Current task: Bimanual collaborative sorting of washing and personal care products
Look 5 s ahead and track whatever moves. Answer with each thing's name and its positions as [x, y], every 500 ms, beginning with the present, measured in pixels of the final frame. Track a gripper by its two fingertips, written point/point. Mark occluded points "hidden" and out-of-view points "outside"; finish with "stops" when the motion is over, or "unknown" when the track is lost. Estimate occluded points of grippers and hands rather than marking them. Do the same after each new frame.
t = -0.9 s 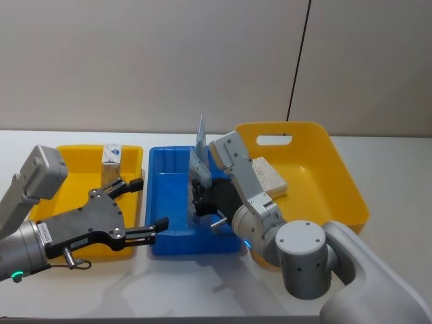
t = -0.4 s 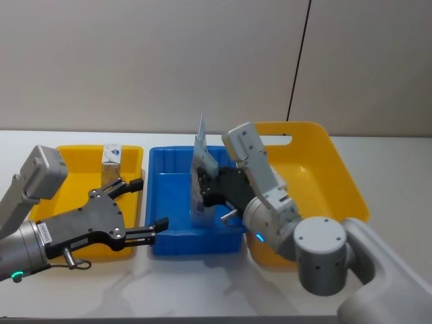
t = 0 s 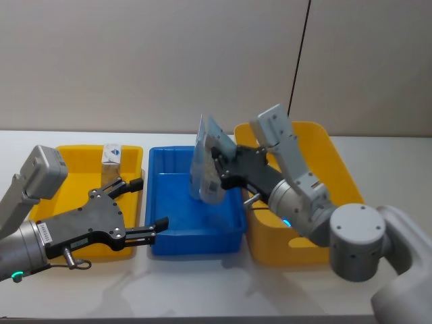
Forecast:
light blue and white tube: [215, 164] [237, 131] [283, 103] [299, 113] [297, 154] [315, 190] [314, 193] [310, 195] stops
robot's right gripper: [215, 148]/[220, 145] [239, 112]/[245, 108] [288, 86]/[294, 83] [310, 96]/[316, 94] [307, 106]/[314, 103] [295, 112]/[320, 101] [288, 117]/[328, 99] [285, 118]/[325, 100] [274, 132]/[310, 109] [260, 171]/[291, 141] [251, 190]/[281, 157]

